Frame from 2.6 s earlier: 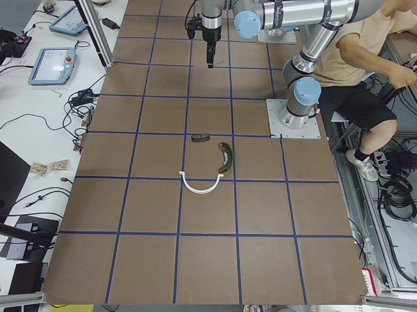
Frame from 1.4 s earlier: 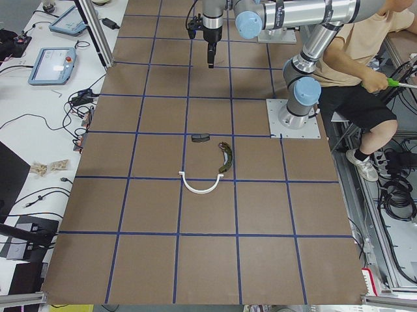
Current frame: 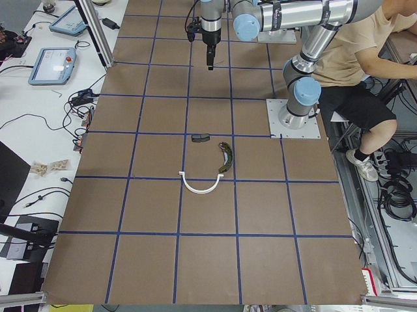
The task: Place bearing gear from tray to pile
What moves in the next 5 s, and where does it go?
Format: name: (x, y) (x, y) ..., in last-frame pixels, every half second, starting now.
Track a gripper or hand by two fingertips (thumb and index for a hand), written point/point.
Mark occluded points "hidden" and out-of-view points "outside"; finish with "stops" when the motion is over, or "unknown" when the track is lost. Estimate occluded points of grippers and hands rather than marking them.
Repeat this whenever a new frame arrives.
hand on the left: outside outside outside outside outside outside outside outside (415, 86)/(414, 96) (370, 83)/(365, 93) (351, 93)/(345, 100)
hand on the right: outside outside outside outside outside outside outside outside outside (412, 38)/(414, 43) (370, 61)/(372, 68)
robot's right gripper: outside outside outside outside outside (195, 19)/(195, 17) (204, 48)/(204, 46) (210, 68)/(210, 65) (202, 60)/(203, 52) (194, 27)/(193, 19) (200, 3)/outside

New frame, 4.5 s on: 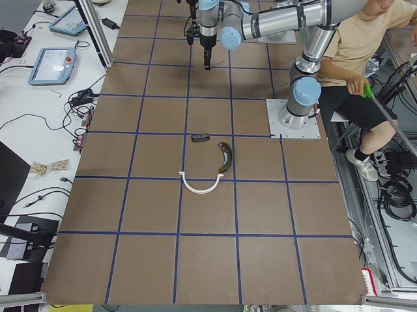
small black bearing gear: (208, 69) (208, 69) (208, 69) (208, 69) (208, 70) (208, 70) (205, 71) (202, 74) (192, 89) (191, 105) (193, 125)
small black bearing gear: hidden hidden hidden hidden hidden hidden hidden hidden hidden (200, 21) (202, 35)
hand on the left: (367, 83)/(362, 93) (350, 94)/(344, 100) (354, 91)/(356, 99) (356, 93)/(359, 101) (356, 97)/(359, 104) stops
hand on the right: (412, 38)/(414, 43) (367, 63)/(368, 70) (357, 91)/(354, 96) (365, 91)/(363, 96) (376, 85)/(377, 89) (387, 79)/(390, 83) (385, 79)/(388, 84) (383, 79)/(387, 84) stops
robot's left gripper: (207, 71)/(208, 59) (206, 68)/(208, 57) (205, 70)/(208, 60) (207, 73)/(210, 63) (208, 73)/(211, 66) (207, 74)/(210, 67) (207, 73)/(209, 69) (202, 76)/(203, 73) (192, 90)/(194, 87) (192, 105)/(193, 102) (194, 129)/(195, 126)
robot's right gripper: (194, 25)/(193, 17) (201, 2)/outside outside outside outside outside outside outside outside (201, 13)/(200, 10) (203, 40)/(203, 37)

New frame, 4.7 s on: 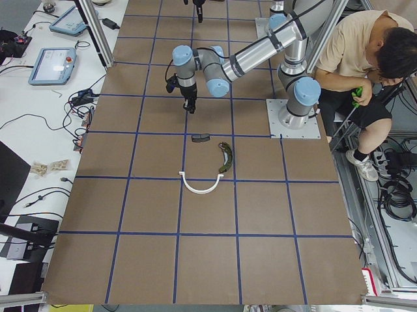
small black bearing gear: (191, 111) (194, 132) (199, 141) (204, 149) stops
small black bearing gear: (200, 21) (204, 42) (205, 57) (207, 70) hidden hidden hidden hidden (207, 71) (207, 71) (203, 73)
robot's left gripper: (192, 112)/(193, 109) (196, 138)/(197, 134) (202, 146)/(203, 142) (205, 151)/(207, 147) (203, 154)/(205, 145) (192, 139)/(196, 125) (190, 100)/(193, 87) (201, 76)/(202, 64) (205, 73)/(206, 62) (204, 75)/(205, 67) (205, 73)/(205, 71)
robot's right gripper: (200, 22)/(200, 19) (205, 48)/(205, 45) (209, 67)/(209, 64) (206, 68)/(207, 61) (195, 40)/(196, 31) (187, 2)/outside outside outside outside stops

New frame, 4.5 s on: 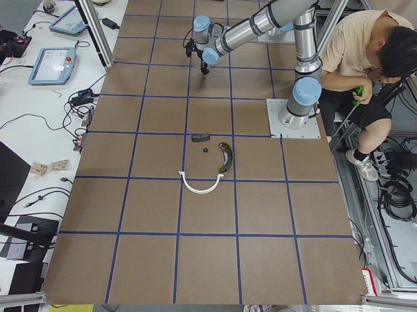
small black bearing gear: (207, 71) (203, 73) (198, 75) (195, 84) (193, 116) (192, 148) (193, 156) (195, 157) (197, 158) (199, 158) (202, 157)
robot's left gripper: (204, 75)/(205, 67) (205, 73)/(205, 71) (200, 70)/(200, 68) (188, 90)/(188, 87) (188, 129)/(189, 126) (196, 152)/(197, 149) (199, 155)/(200, 152) (200, 155)/(201, 152) (201, 155)/(202, 152) (204, 157)/(204, 153) (203, 160)/(204, 149)

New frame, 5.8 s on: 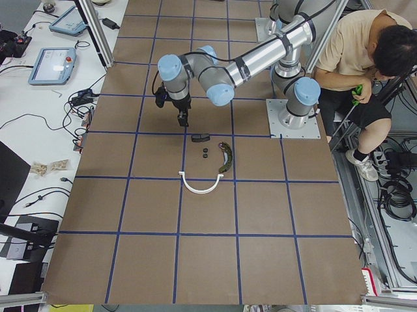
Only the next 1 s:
robot's left gripper: (187, 125)/(189, 109) (189, 82)/(193, 68) (204, 61)/(207, 48)

